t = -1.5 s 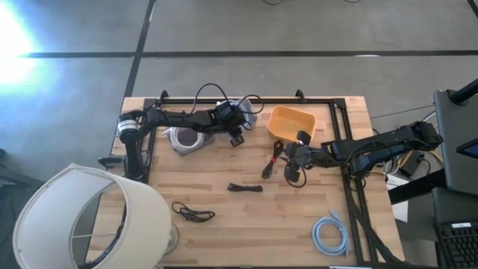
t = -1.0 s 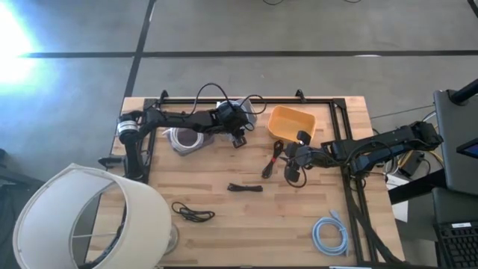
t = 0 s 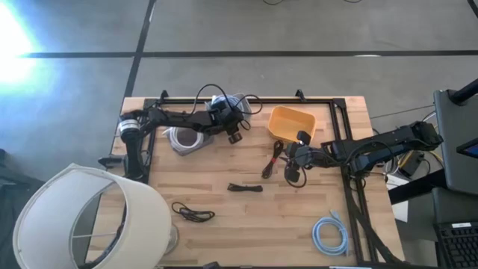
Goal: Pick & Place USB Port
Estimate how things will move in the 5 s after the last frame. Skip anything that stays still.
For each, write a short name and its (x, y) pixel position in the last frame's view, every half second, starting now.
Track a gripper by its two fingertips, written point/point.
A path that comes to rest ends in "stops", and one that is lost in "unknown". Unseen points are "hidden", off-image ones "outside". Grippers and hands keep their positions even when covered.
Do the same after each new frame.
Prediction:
robot's left gripper: (232, 116)/(236, 122) (230, 116)/(233, 122) (228, 110)/(232, 116) (231, 115)/(234, 122) (226, 118)/(228, 122) (224, 118)/(224, 118) (224, 116)/(224, 116) (224, 118)/(224, 118) (223, 113)/(226, 118) (234, 119)/(236, 123) (239, 140)/(241, 145)
robot's right gripper: (280, 157)/(282, 152) (280, 157)/(282, 152) (280, 157)/(282, 152) (280, 157)/(282, 152) (280, 157)/(282, 152) (280, 157)/(282, 152) (280, 157)/(282, 152) (280, 157)/(282, 152) (280, 160)/(281, 155) (298, 193)/(299, 188) (325, 214)/(326, 209)

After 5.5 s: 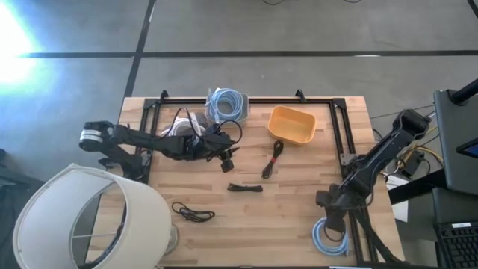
coiled light blue cable: (330, 235) (330, 236) (324, 233) (300, 207) (272, 143) (248, 124) (225, 105) stops
robot's left gripper: (237, 142)/(239, 147) (237, 142)/(239, 147) (237, 142)/(239, 147) (237, 142)/(239, 147) (238, 141)/(240, 146) (229, 130)/(231, 135) (226, 130)/(229, 134) (225, 131)/(228, 135) stops
robot's right gripper: (329, 221)/(329, 216) (326, 224)/(325, 219) (321, 222)/(320, 219) (294, 197)/(294, 196) (282, 121)/(283, 120) (253, 95)/(254, 95) (241, 98)/(242, 97) (237, 96)/(240, 93) (232, 91)/(236, 88) (230, 100)/(235, 94) (253, 111)/(257, 103)

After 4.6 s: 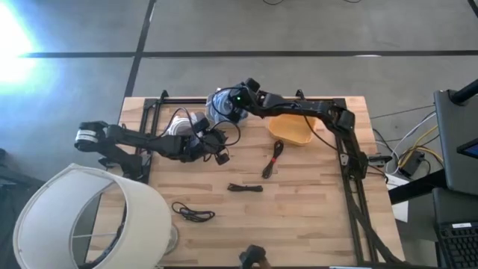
black cable with red tie: (273, 159) (273, 159) (273, 159) (272, 159) (272, 156) (278, 141) (284, 126) (287, 121) (289, 124) stops
robot's left gripper: (224, 131)/(227, 136) (225, 135)/(228, 140) (230, 148)/(232, 153) (230, 148)/(232, 153) (230, 148)/(232, 153) (229, 149)/(231, 154) (229, 150)/(231, 155) (231, 149)/(233, 154) (231, 149)/(233, 154) (231, 153)/(233, 158) (225, 164)/(227, 169)
robot's right gripper: (232, 102)/(237, 95) (259, 120)/(263, 111) (271, 159)/(271, 150) (271, 170)/(269, 162) (268, 169)/(266, 164) (265, 166)/(265, 165) (280, 130)/(281, 129) (280, 120)/(280, 120) (281, 124)/(284, 121) (277, 126)/(281, 119) (265, 160)/(267, 152)

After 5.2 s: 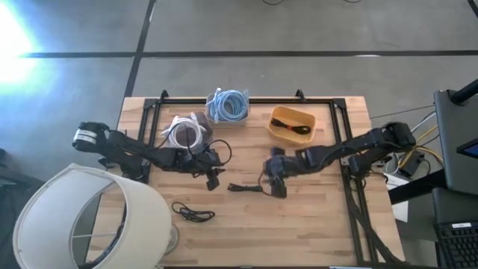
tightly bundled black cable: (245, 188) (245, 188) (245, 185) (263, 156) (279, 134) (287, 128) (295, 122) (297, 126) stops
robot's left gripper: (225, 165)/(226, 170) (225, 166)/(226, 171) (225, 167)/(226, 172) (225, 167)/(227, 172) (225, 167)/(227, 171) (225, 167)/(227, 171) (225, 167)/(227, 171) (225, 167)/(227, 171) (226, 168)/(227, 172) (229, 186)/(229, 191) (214, 212)/(213, 217)
robot's right gripper: (264, 181)/(264, 172) (255, 192)/(255, 184) (256, 192)/(257, 186) (273, 165)/(274, 164) (301, 130)/(302, 129) (306, 130)/(307, 129) (305, 129)/(306, 127) (304, 130)/(307, 126) (296, 136)/(300, 132) (284, 146)/(287, 141) (283, 147)/(286, 142)

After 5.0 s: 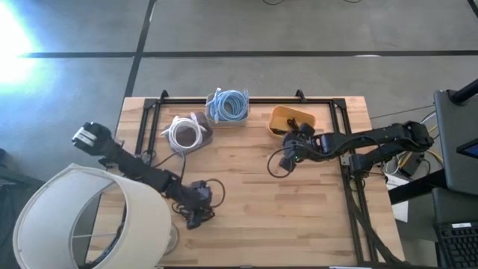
loosely looped black cable: (193, 213) (193, 211) (193, 208) (194, 204) (206, 191) (220, 172) (229, 158) (239, 153) (248, 154) (251, 154) (253, 152)
robot's left gripper: (214, 212)/(213, 217) (207, 208)/(208, 213) (207, 205)/(208, 209) (207, 200)/(208, 204) (216, 186)/(216, 186) (229, 161)/(229, 162) (235, 143)/(235, 144) (245, 144)/(245, 144) (256, 146)/(257, 147) (257, 149)/(258, 150) (256, 151)/(257, 153)
robot's right gripper: (283, 147)/(286, 142) (282, 147)/(286, 142) (282, 146)/(285, 142) (281, 146)/(284, 142) (273, 147)/(275, 142) (259, 158)/(260, 154) (260, 158)/(260, 155) (258, 156)/(258, 152) (258, 155)/(258, 151) (258, 153)/(258, 153) (259, 150)/(259, 150)

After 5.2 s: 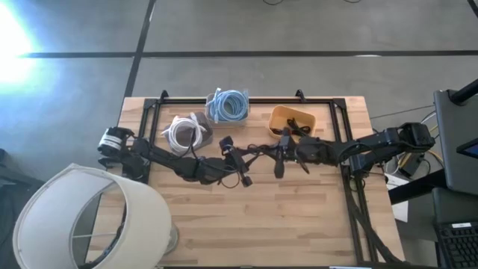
loosely looped black cable: (255, 151) (282, 127) (294, 125) stops
robot's left gripper: (255, 150)/(258, 154) (250, 152)/(253, 158) (247, 152)/(250, 158) (247, 152)/(250, 158) (247, 152)/(250, 158) (245, 152)/(249, 158) (218, 140)/(222, 145) (208, 154)/(209, 160) (195, 149)/(196, 155) (186, 147)/(186, 154) (181, 146)/(182, 153)
robot's right gripper: (260, 149)/(260, 149) (280, 127)/(280, 127) (303, 121)/(303, 121) (294, 127)/(294, 127) (283, 121)/(285, 117) (287, 126)/(291, 120) (289, 141)/(291, 136) (287, 154)/(286, 149) (292, 155)/(291, 149) (296, 160)/(295, 154) (295, 164)/(294, 158)

